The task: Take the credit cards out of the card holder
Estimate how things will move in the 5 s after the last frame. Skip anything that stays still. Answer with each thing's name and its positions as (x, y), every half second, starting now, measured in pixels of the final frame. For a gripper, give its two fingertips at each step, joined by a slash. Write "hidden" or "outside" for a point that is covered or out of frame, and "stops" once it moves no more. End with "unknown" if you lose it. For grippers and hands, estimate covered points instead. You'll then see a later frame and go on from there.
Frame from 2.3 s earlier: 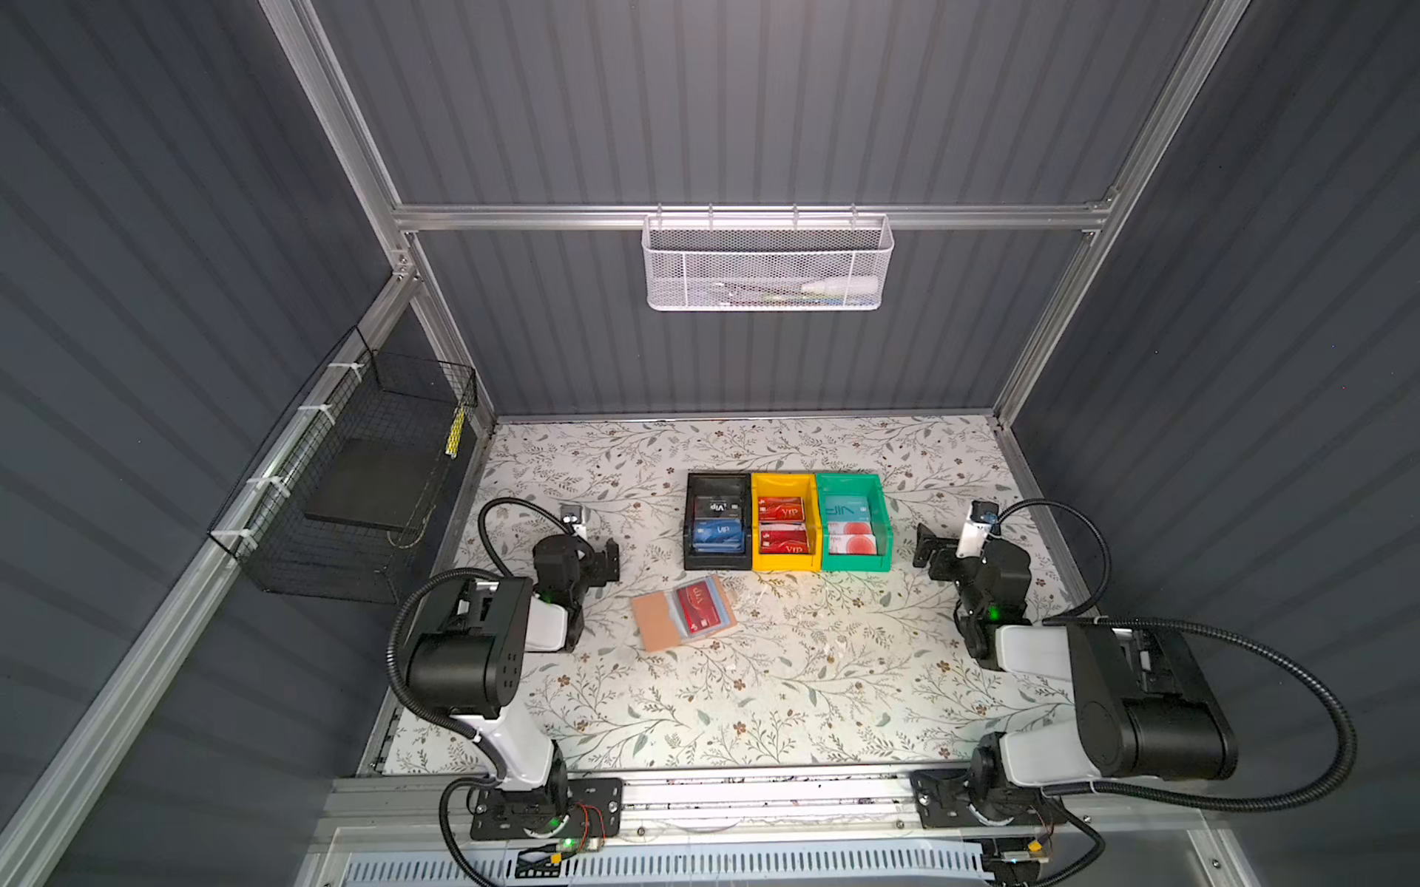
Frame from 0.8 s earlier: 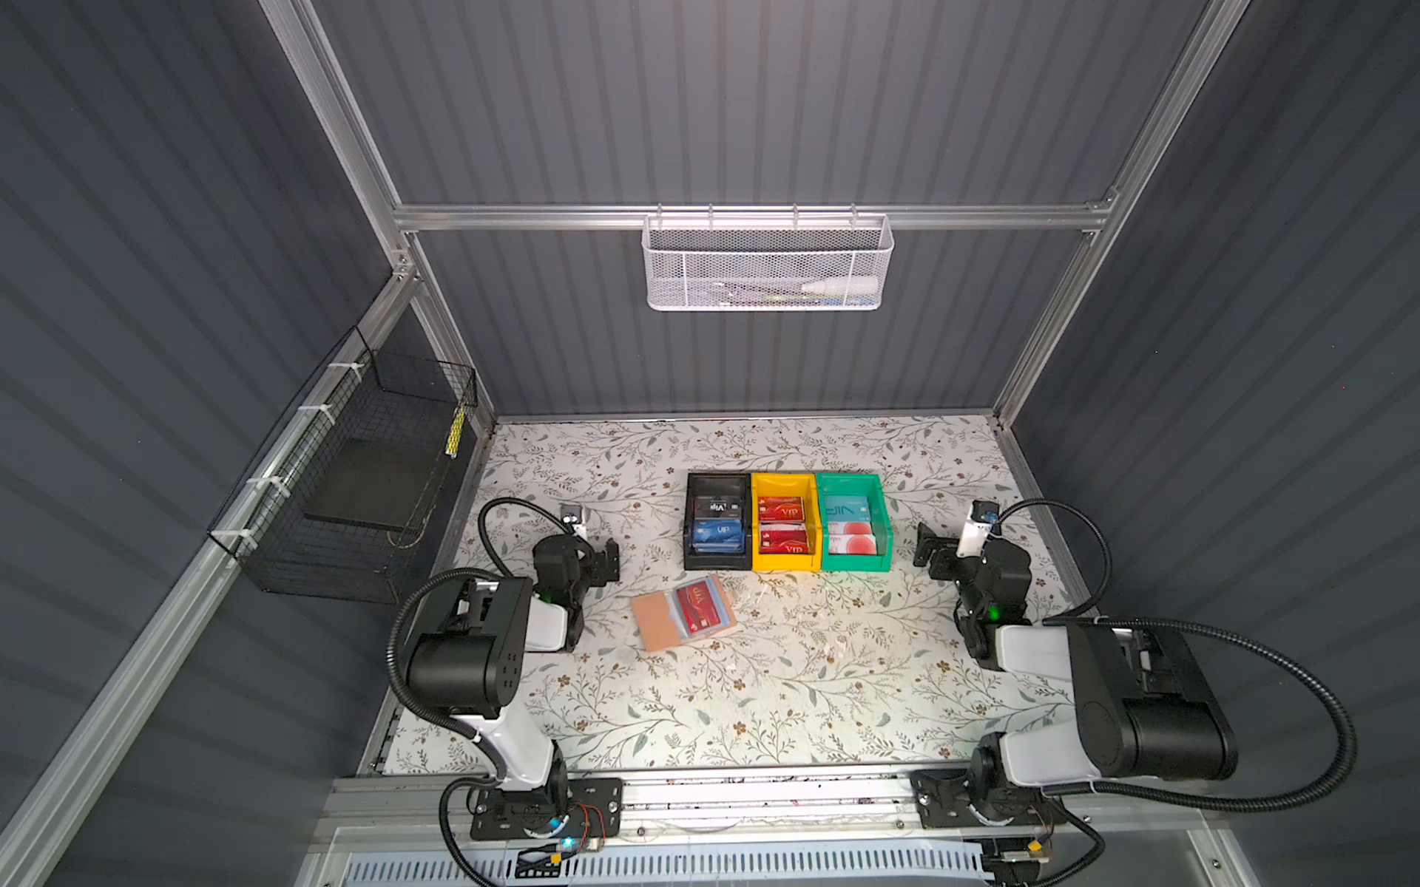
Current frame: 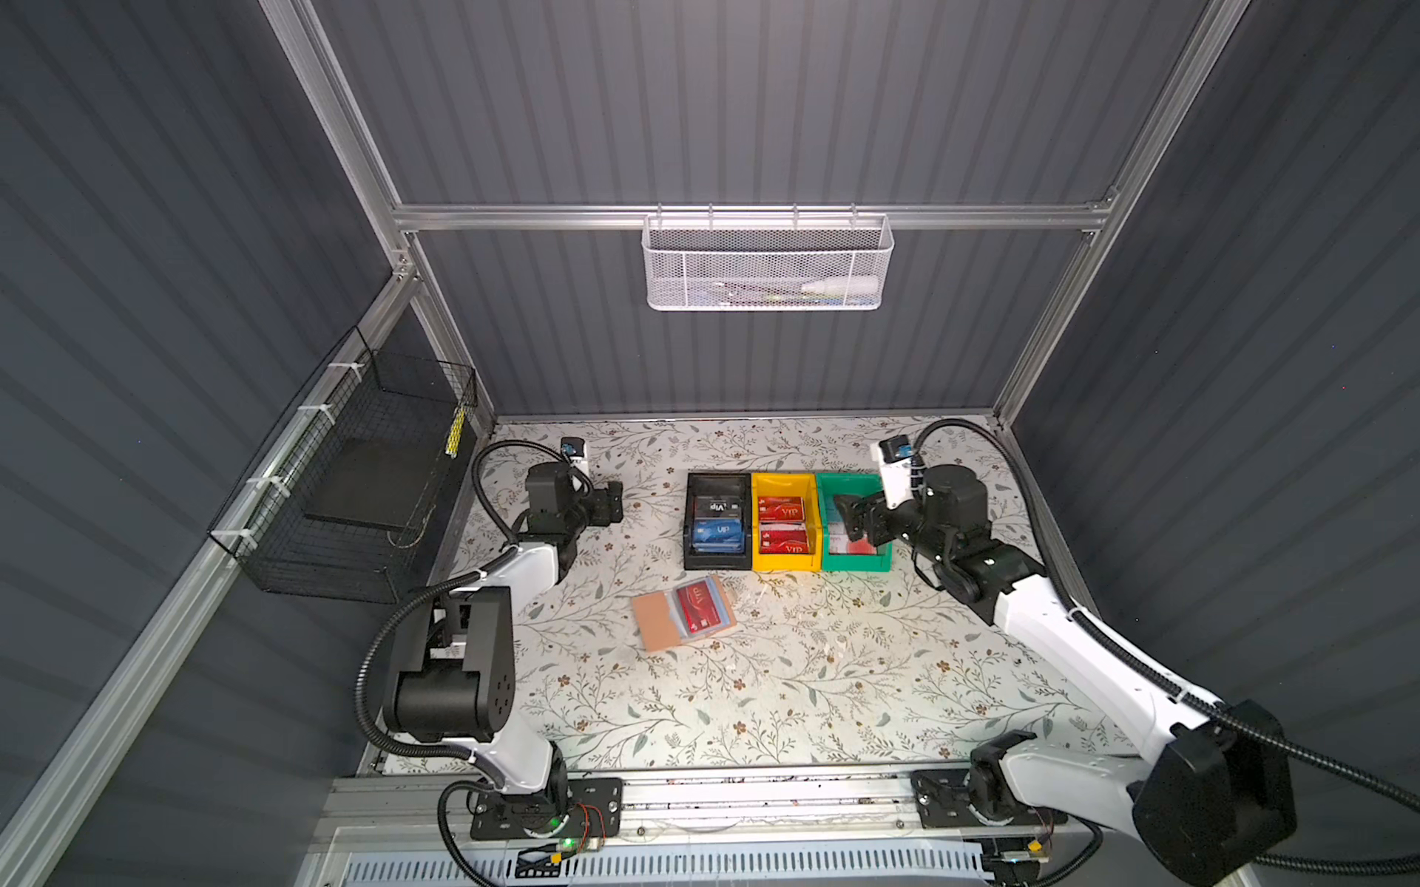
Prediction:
left gripper: (621, 499)/(615, 483) (642, 537)/(636, 522) (660, 575)/(653, 559) (667, 608)/(656, 589) (661, 614)/(671, 596) (663, 612)/(676, 597) stops
right gripper: (848, 532)/(837, 499) (804, 574)/(787, 551) (767, 607)/(746, 591) (757, 602)/(737, 587) (751, 594)/(733, 580) (734, 603)/(720, 595) stops

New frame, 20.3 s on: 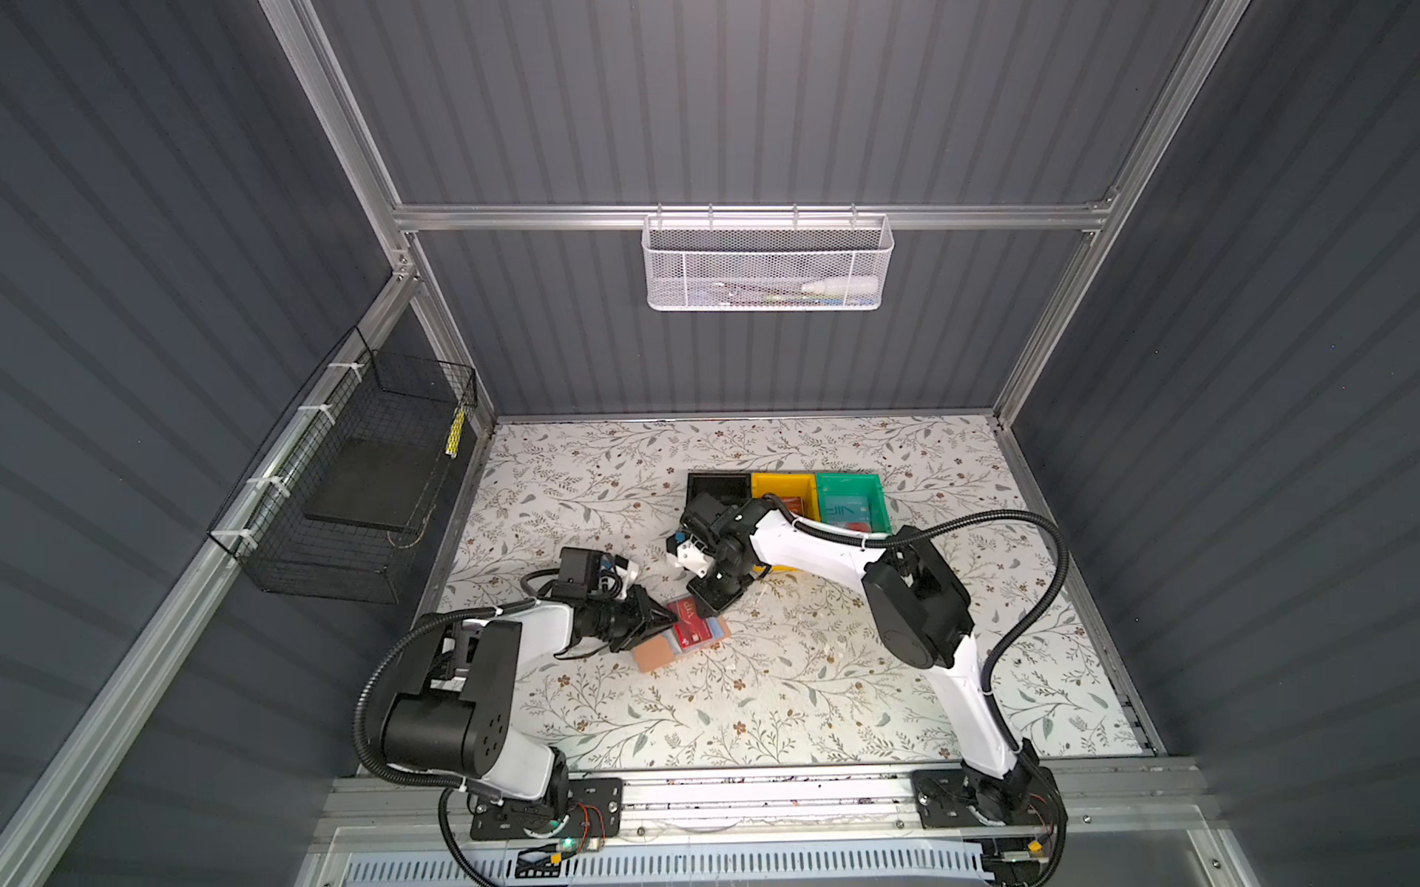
red credit card: (690, 623) (690, 623) (690, 623) (688, 625) (672, 628) (658, 628) (651, 612) (683, 585) (709, 568) stops
left gripper: (672, 625)/(677, 616) (674, 625)/(677, 621) (674, 625)/(677, 621) (670, 630)/(672, 625) (657, 630)/(659, 625) (642, 630)/(644, 625) (638, 612)/(640, 608) (669, 585)/(670, 581) (695, 567)/(695, 562) stops
right gripper: (710, 616)/(701, 614) (710, 616)/(701, 614) (710, 616)/(701, 614) (708, 621)/(699, 616) (705, 622)/(698, 619) (703, 623)/(697, 619) (701, 612)/(692, 609) (710, 580)/(699, 575) (730, 561)/(717, 552) stops

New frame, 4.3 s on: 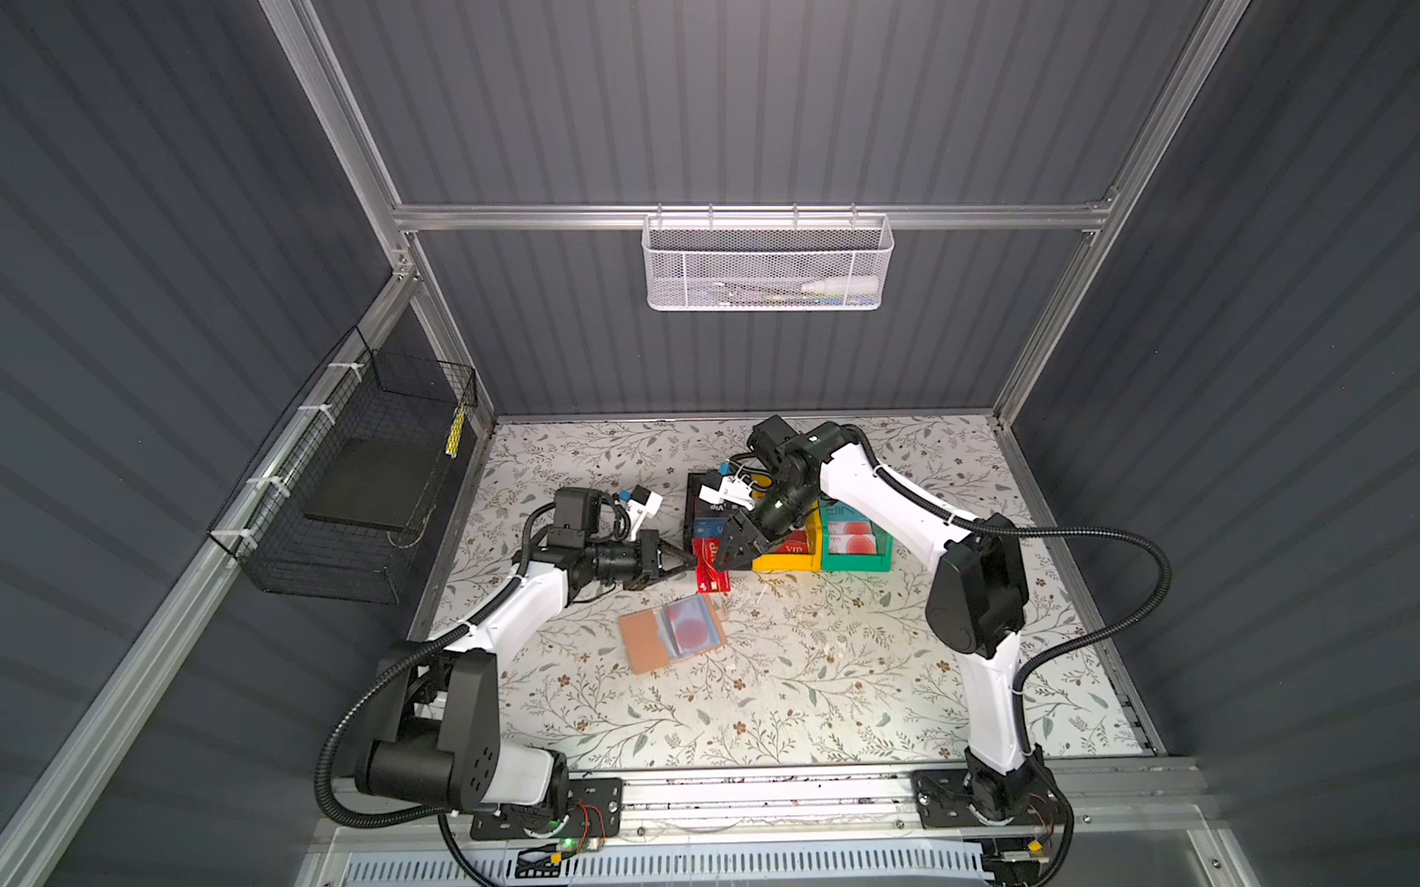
red credit card: (710, 565) (714, 562) (716, 559) (717, 552) (717, 503) (712, 490) (707, 485) (702, 483) (701, 482) (711, 496) (727, 513)
left gripper: (697, 565)/(697, 561) (700, 562)/(700, 557) (699, 565)/(699, 555) (694, 567)/(694, 551) (679, 552)/(683, 532) (679, 523)/(686, 503) (686, 518)/(693, 498) (688, 510)/(695, 491) (688, 501)/(693, 488) (702, 509)/(702, 502) (718, 521)/(718, 514)
right gripper: (730, 563)/(717, 554) (728, 561)/(715, 553) (722, 557)/(714, 552) (719, 549)/(714, 545) (719, 503)/(714, 497) (714, 490)/(710, 483) (709, 485)/(704, 478) (703, 482)/(698, 477) (701, 481)/(695, 473) (728, 489)/(717, 474) (761, 485)/(748, 471)

